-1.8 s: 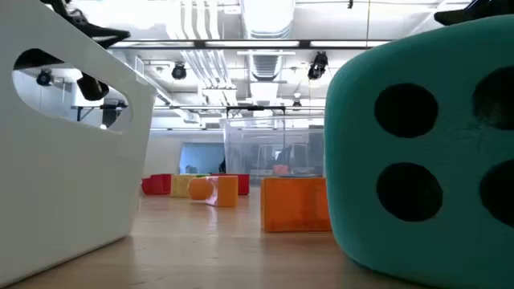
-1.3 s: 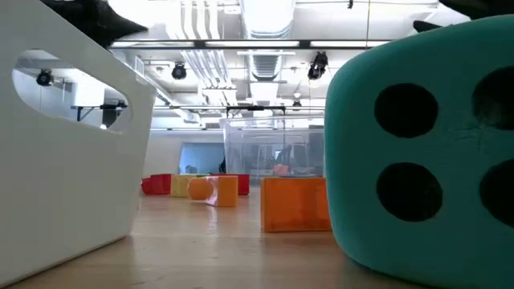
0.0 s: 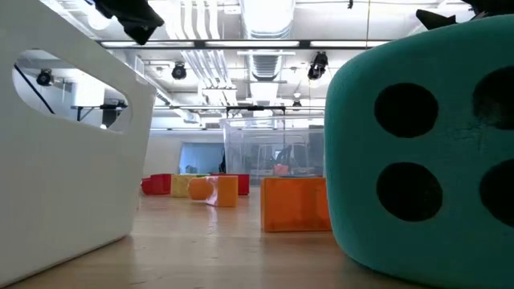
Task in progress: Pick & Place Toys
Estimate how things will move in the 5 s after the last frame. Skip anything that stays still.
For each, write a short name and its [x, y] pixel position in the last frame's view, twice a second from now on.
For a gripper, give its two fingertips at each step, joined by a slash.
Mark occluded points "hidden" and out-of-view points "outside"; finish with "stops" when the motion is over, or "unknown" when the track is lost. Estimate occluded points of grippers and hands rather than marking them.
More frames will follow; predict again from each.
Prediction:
red toy block: [157, 185] [157, 185] [157, 185] [157, 185] [157, 185] [157, 185] [157, 185] [157, 185] [155, 184] [153, 184] [159, 165]
robot's left gripper: [162, 22]/[162, 22] [167, 78]/[173, 65] [170, 113]/[182, 102] [176, 113]/[191, 98] [164, 130]/[195, 108] [147, 142]/[184, 127] [141, 160]/[175, 156] [135, 172]/[175, 172] [133, 190]/[172, 189] [143, 191]/[163, 190] [146, 190]/[161, 190]
robot's right gripper: outside/[416, 14] outside/[416, 14] outside/[416, 14] outside/[416, 13] outside/[418, 12] outside/[419, 12] outside/[423, 7] outside stops

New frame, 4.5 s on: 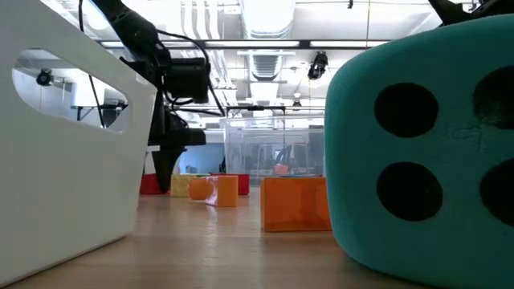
red toy block: [153, 184] [159, 165] [165, 146] [195, 113] [226, 79] [238, 83] [236, 90] stops
robot's left gripper: [143, 191]/[163, 190] [146, 190]/[161, 190] [155, 151]/[170, 145] [201, 89]/[213, 81] [221, 90]/[231, 83] [233, 92]/[243, 86] [231, 98]/[241, 92] stops
robot's right gripper: outside outside outside outside/[398, 21] outside/[381, 3] [351, 44]/[362, 62] [331, 85]/[346, 99] [325, 112]/[335, 119] [331, 119]/[337, 123] [328, 117]/[337, 124] [323, 120]/[340, 132]

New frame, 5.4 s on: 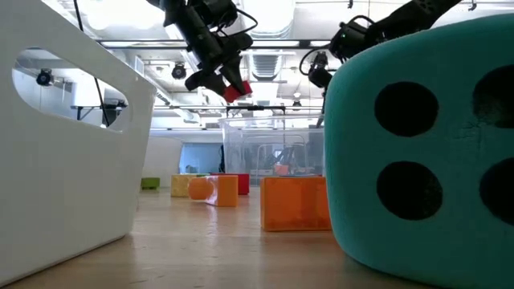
red toy block: [237, 92] [236, 92] [236, 92] [236, 92] [235, 92] [235, 92] [235, 92] [237, 90] [243, 87] [251, 105] [259, 123]
clear plastic bin: [276, 151] [264, 131] [266, 133] [263, 134] [261, 136] [266, 144] [267, 149] stops
robot's left gripper: [232, 99]/[241, 93] [232, 99]/[241, 93] [232, 99]/[241, 93] [230, 100]/[240, 94] [229, 101]/[238, 95] [229, 101]/[238, 95] [229, 101]/[238, 95] [229, 100]/[238, 93] [241, 98]/[249, 93] [245, 121]/[253, 117] [253, 130]/[263, 126]
robot's right gripper: [316, 130]/[328, 138] [318, 132]/[320, 134] [315, 128]/[317, 129] [305, 130]/[312, 134] [308, 129]/[310, 130] [311, 131]/[314, 132] [306, 129]/[317, 133] [308, 96]/[324, 105] [329, 46]/[344, 60] [339, 17]/[351, 36] [330, 25]/[343, 43]

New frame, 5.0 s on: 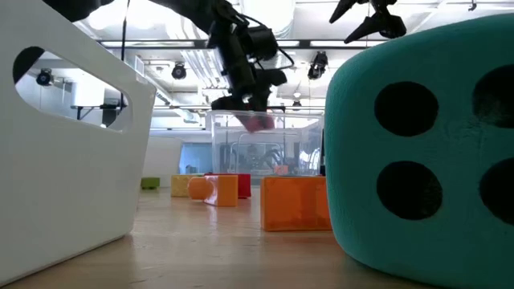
red toy block: [259, 123] [261, 130] [257, 140] [255, 143] [252, 145] [252, 150] [254, 160] [258, 173] [262, 181] stops
clear plastic bin: [267, 149] [267, 149] [265, 149] [260, 149] [255, 149] stops
robot's left gripper: [253, 130]/[263, 126] [255, 135]/[265, 131] [250, 147]/[262, 143] [245, 150]/[258, 147] [244, 151]/[259, 146] [244, 151]/[259, 146] [245, 151]/[260, 146] [240, 151]/[266, 143] [239, 115]/[258, 104] [201, 70]/[204, 58] [140, 124]/[151, 108]
robot's right gripper: [330, 25]/[343, 43] [333, 16]/[346, 36] [333, 14]/[347, 35] [333, 13]/[347, 34] [333, 12]/[346, 34] [334, 11]/[347, 32] [338, 5]/[350, 27] [338, 5]/[350, 27] [339, 3]/[351, 25] outside/[356, 13] outside/[357, 10]

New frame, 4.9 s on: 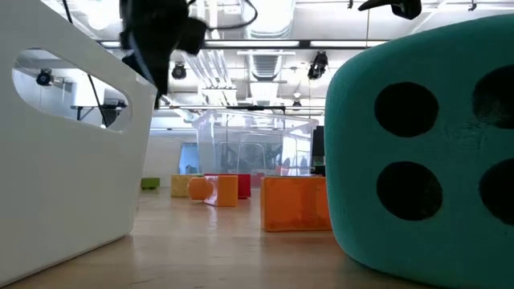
small white toy block: hidden hidden hidden hidden hidden hidden [138, 197] [138, 197] [138, 197] [130, 181] [100, 115]
robot's left gripper: [152, 109]/[160, 95] [107, 135]/[117, 110] [108, 142]/[96, 128] [107, 168]/[92, 171] [104, 187]/[94, 197] [108, 187]/[92, 198] [111, 184]/[102, 197] [110, 186]/[104, 198] [98, 202]/[88, 212] [99, 196]/[88, 202] [94, 117]/[53, 90]

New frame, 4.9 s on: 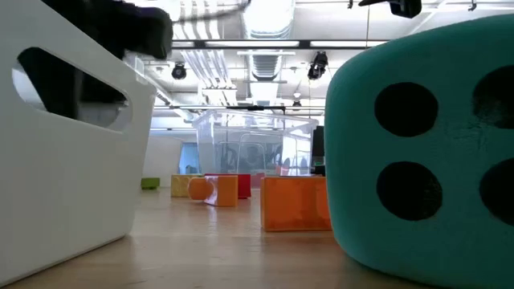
small white toy block: [100, 115] hidden hidden hidden [14, 76] [21, 88] hidden hidden hidden hidden hidden
robot's left gripper: [99, 136]/[66, 114] [75, 15]/outside outside outside outside outside outside outside outside outside [16, 156]/outside

